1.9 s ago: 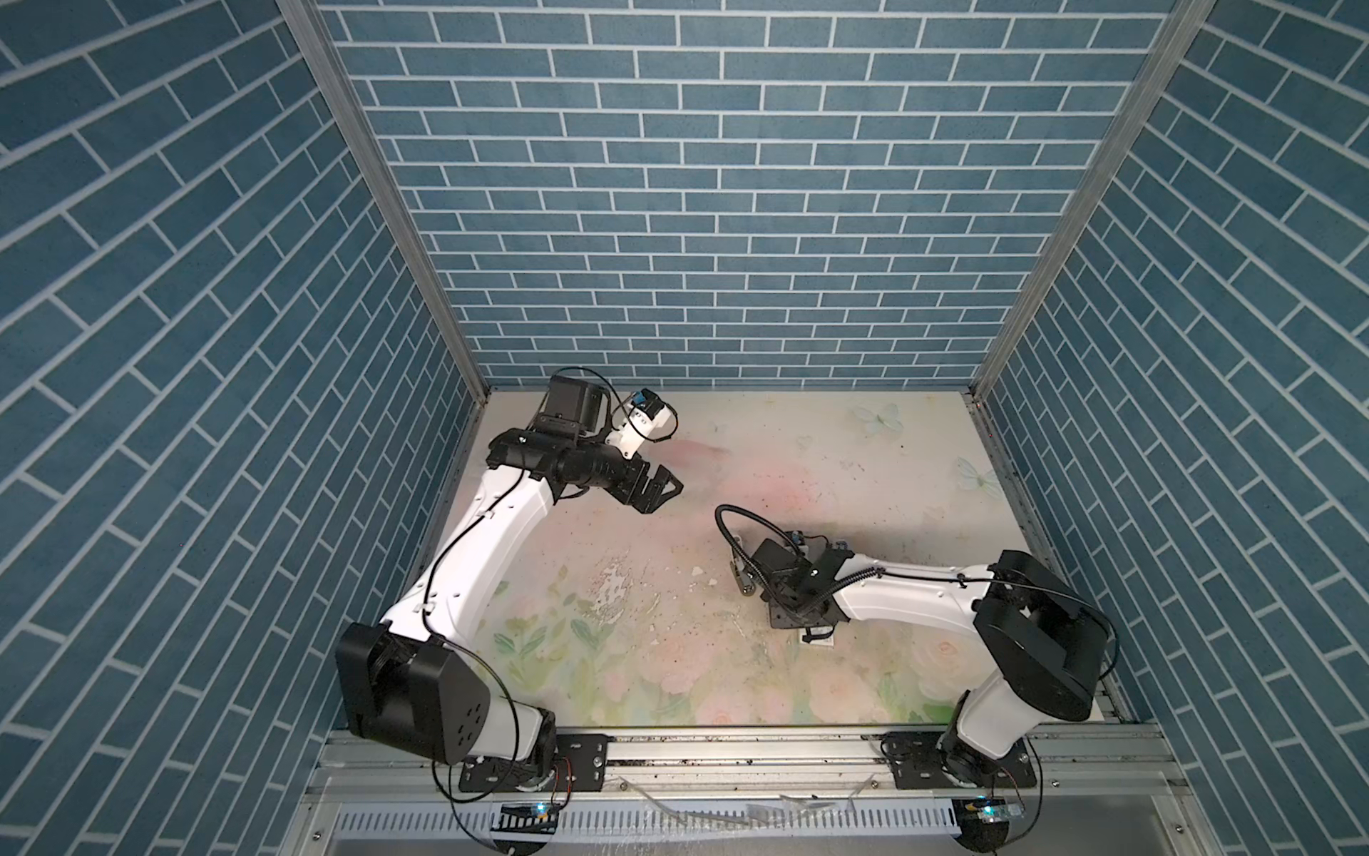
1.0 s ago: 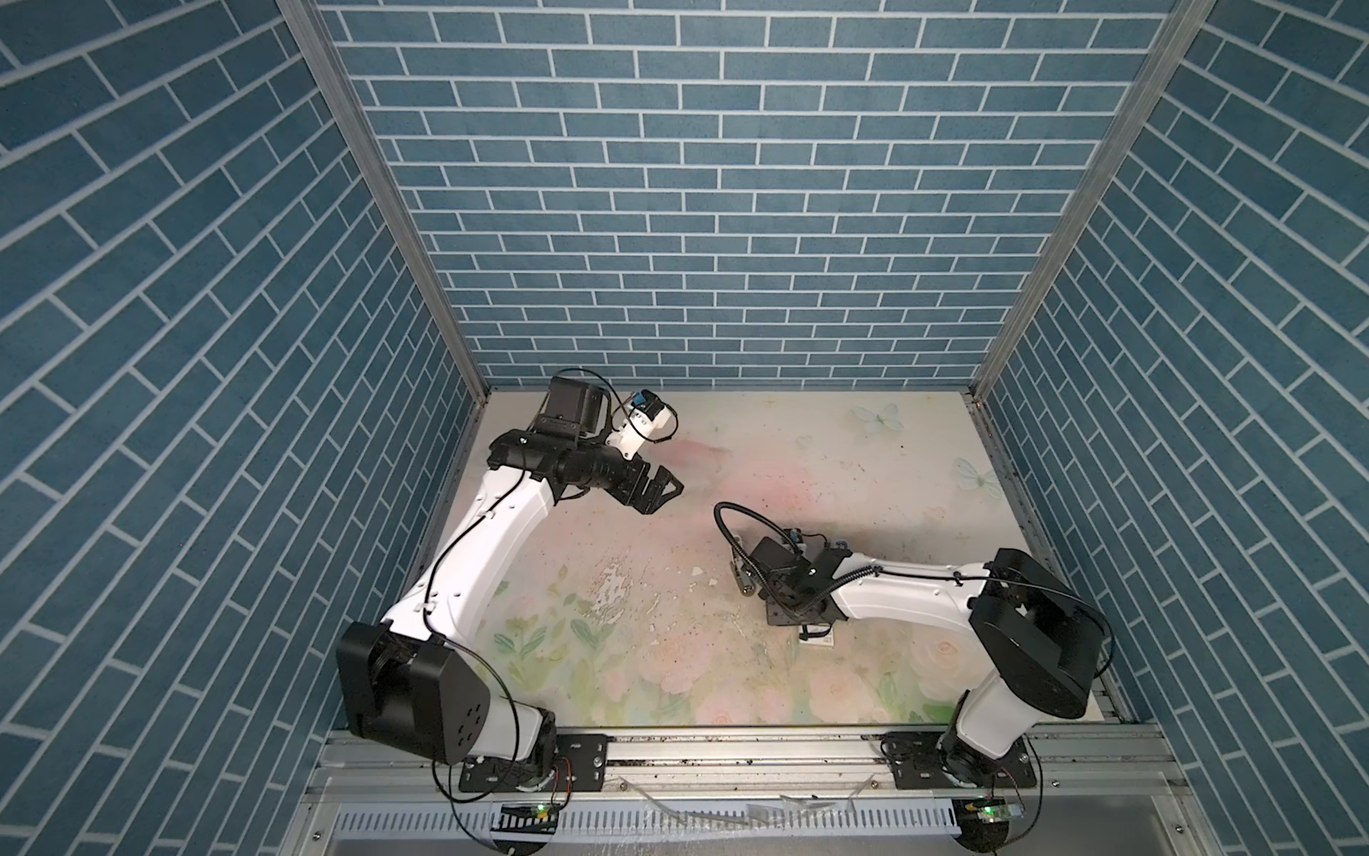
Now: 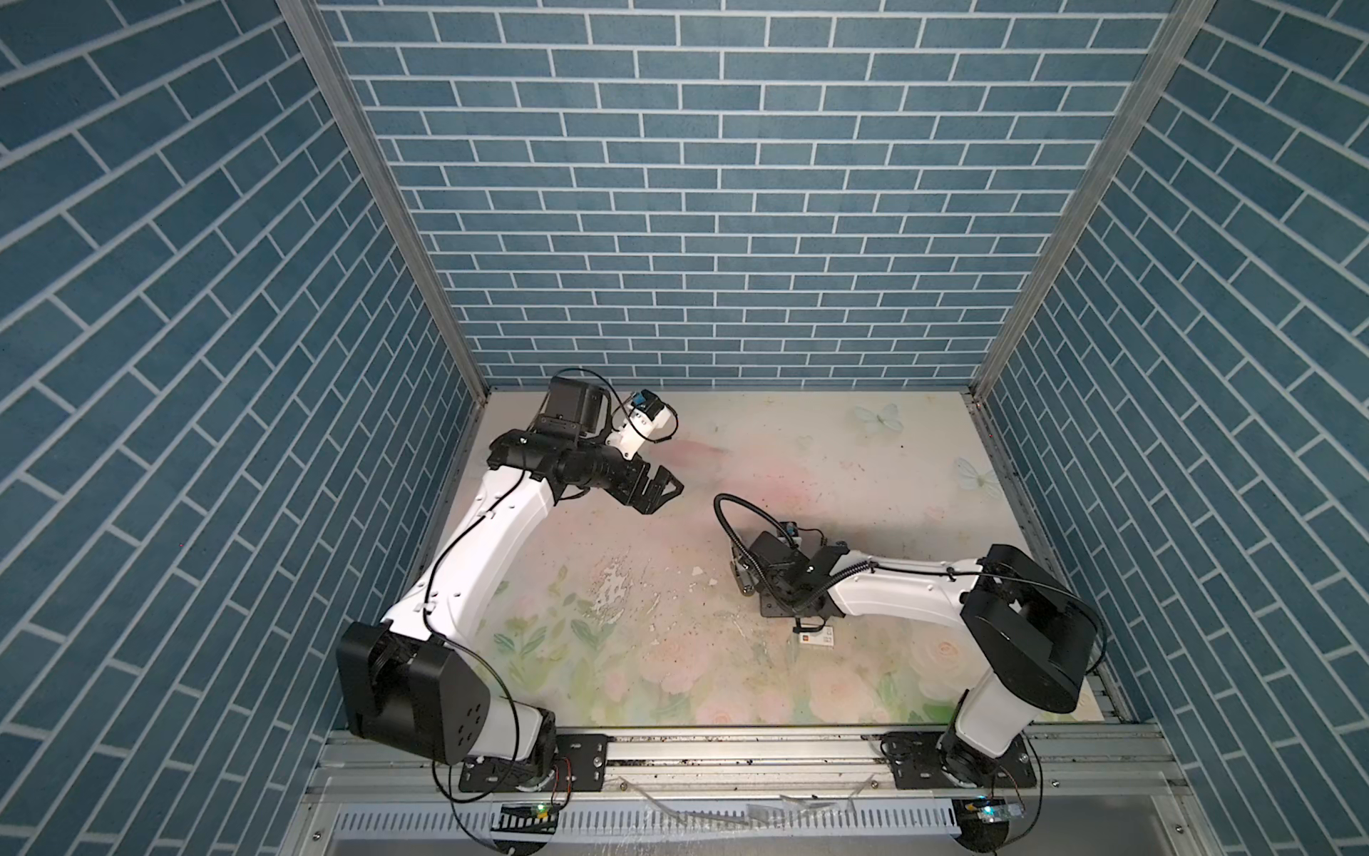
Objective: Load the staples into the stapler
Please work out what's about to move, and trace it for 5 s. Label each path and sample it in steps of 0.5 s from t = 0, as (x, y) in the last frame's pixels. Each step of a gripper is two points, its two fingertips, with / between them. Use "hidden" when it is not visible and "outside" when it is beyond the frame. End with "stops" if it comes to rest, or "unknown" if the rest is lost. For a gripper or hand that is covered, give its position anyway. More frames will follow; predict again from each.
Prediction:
robot's right gripper: (779, 595)/(784, 595) (778, 587)/(783, 587) (786, 575)/(791, 575) (827, 566)/(832, 567) (847, 566)/(852, 567) (842, 567)/(847, 568) (840, 571)/(845, 571) stops

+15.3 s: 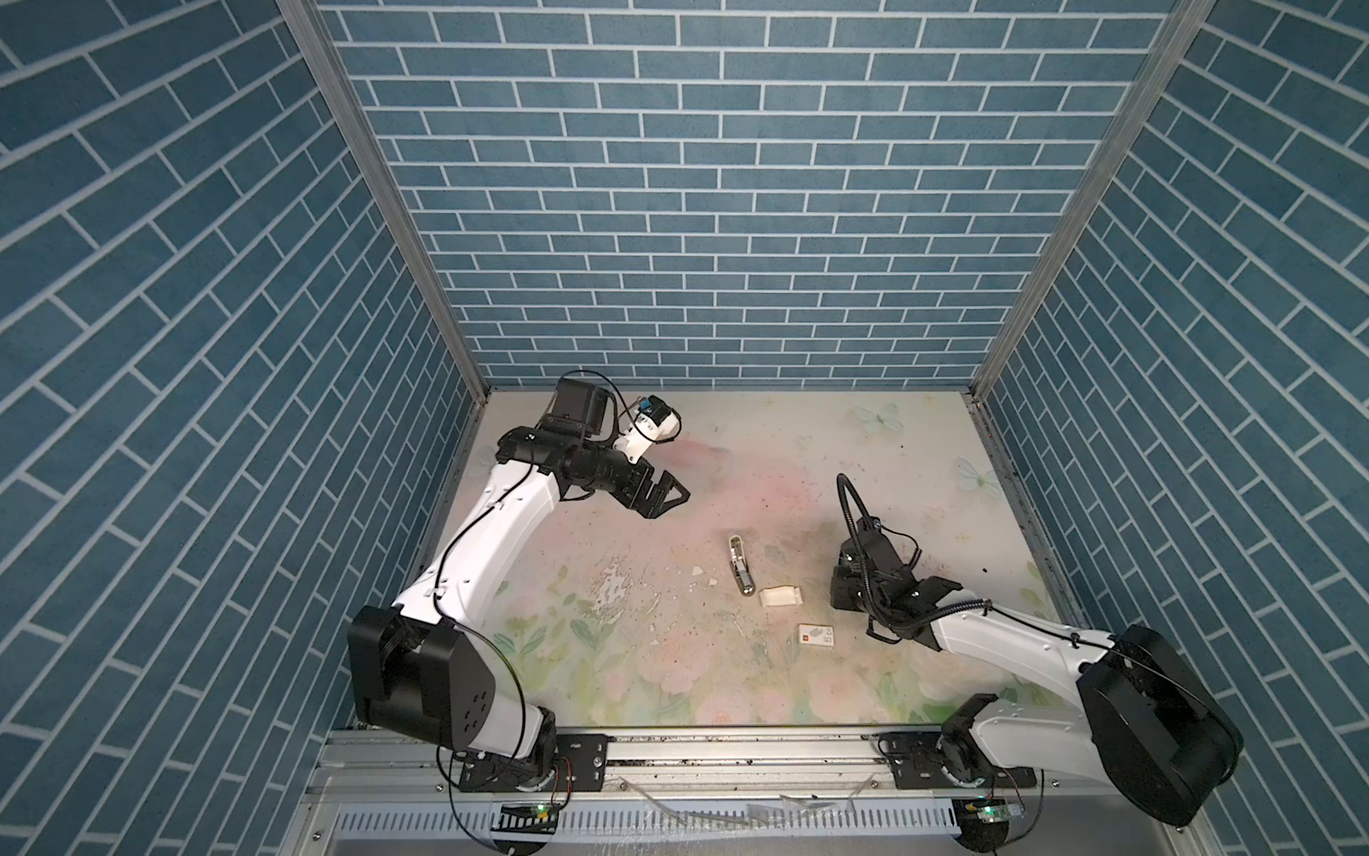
robot's right gripper: (838, 581)/(843, 581) (836, 582)/(841, 583) (839, 582)/(844, 583) (840, 583)/(845, 584) (839, 583)/(844, 584) (837, 582)/(843, 583) (834, 582)/(842, 583) (832, 584)/(843, 585) (830, 569)/(844, 570) stops

